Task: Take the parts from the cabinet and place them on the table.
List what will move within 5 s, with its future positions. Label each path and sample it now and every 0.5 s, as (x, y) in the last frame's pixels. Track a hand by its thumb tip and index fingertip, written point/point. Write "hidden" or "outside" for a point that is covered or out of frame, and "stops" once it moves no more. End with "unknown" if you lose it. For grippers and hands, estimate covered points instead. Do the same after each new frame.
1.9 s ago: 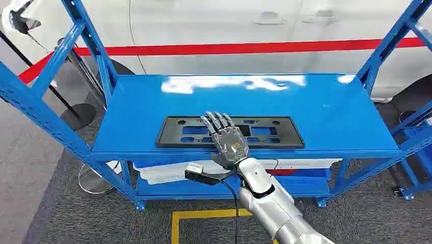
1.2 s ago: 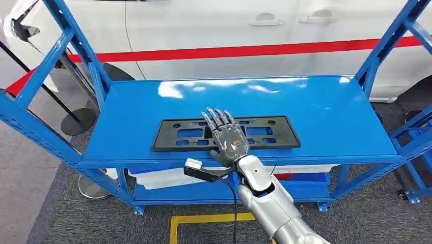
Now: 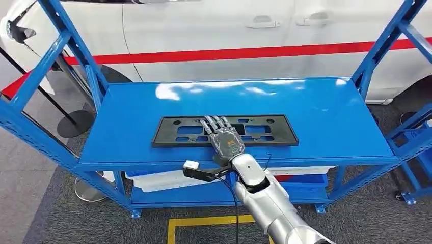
black license plate holder: (225, 130) (231, 131) (231, 131) (231, 130) (230, 134) (226, 100) (303, 104) (339, 137) (351, 160) (351, 164) (349, 168)
right robot hand: (213, 148)/(200, 120) (210, 150)/(198, 125) (216, 146)/(205, 126) (222, 142)/(212, 127) (220, 141)/(211, 128) (228, 116)/(239, 107) (293, 137)/(309, 130) (333, 172)/(351, 168) (350, 194)/(369, 192) (345, 198)/(364, 197) (341, 200)/(360, 200)

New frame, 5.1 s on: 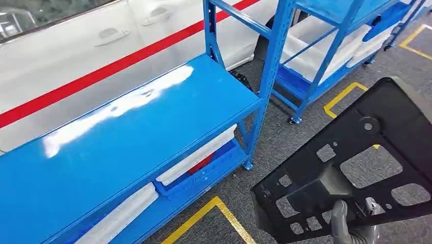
black license plate holder: (348, 169) (344, 171) (341, 166) (339, 161) (339, 161) (334, 157) (333, 156) (331, 156) (335, 152) (339, 148) (339, 149)
right robot hand: (340, 201)/(360, 200) (335, 203)/(355, 202) (333, 198)/(352, 197) (331, 194)/(351, 192) (331, 193)/(351, 191) (325, 189)/(345, 187) (325, 187)/(344, 185) (323, 186)/(342, 184) (326, 184)/(345, 182) (330, 181)/(349, 180) (331, 182)/(349, 180)

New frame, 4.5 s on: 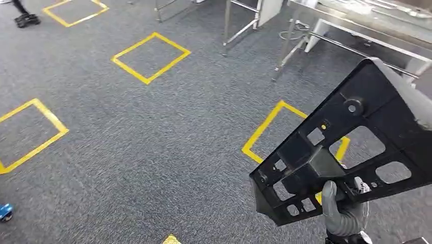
black license plate holder: (339, 148) (339, 149) (340, 149) (339, 149) (335, 148) (330, 143) (318, 138) (318, 133) (311, 134) (301, 138) (294, 141)
right robot hand: (330, 181)/(349, 180) (331, 182)/(349, 180) (331, 182)/(350, 180) (330, 180)/(348, 179) (325, 175)/(343, 173) (322, 167)/(340, 166) (309, 160)/(328, 158) (311, 152)/(328, 150) (306, 152)/(323, 149) (299, 154)/(315, 149) (293, 154)/(308, 149)

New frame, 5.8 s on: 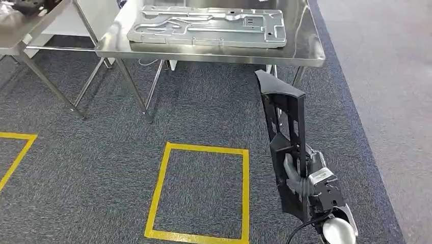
black license plate holder: (287, 143) (281, 139) (265, 133) (247, 120) (239, 106) (270, 61) (298, 44) (293, 57) (285, 77) (276, 99) (267, 120)
right robot hand: (288, 154)/(303, 148) (282, 150)/(297, 143) (268, 143)/(283, 135) (252, 134)/(265, 123) (244, 122)/(256, 110) (267, 78)/(282, 66) (296, 59)/(313, 45) (291, 68)/(306, 54) (280, 85)/(289, 71) (268, 104)/(270, 89) (256, 121)/(253, 107)

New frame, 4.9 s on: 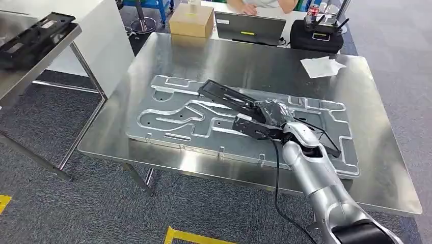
black license plate holder: (269, 117) (260, 131) (255, 134) (252, 134) (249, 134) (244, 134) (243, 133) (241, 133) (233, 129) (236, 118) (243, 107)
right robot hand: (258, 119)/(255, 104) (249, 132)/(242, 120) (245, 136)/(237, 124) (242, 137)/(234, 125) (237, 138)/(229, 122) (225, 135)/(219, 105) (224, 128)/(226, 90) (237, 123)/(261, 75) (273, 130)/(288, 79) (286, 144)/(296, 93) (287, 159)/(296, 114)

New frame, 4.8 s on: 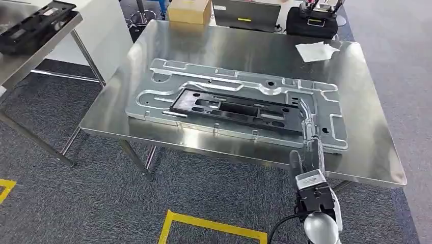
black license plate holder: (238, 111) (252, 100) (269, 90) (301, 85) (332, 84) (366, 94) (394, 103) (419, 112) hidden hidden hidden
right robot hand: (294, 152)/(301, 100) (278, 169)/(289, 134) (265, 183)/(280, 161) outside outside outside outside outside outside outside outside

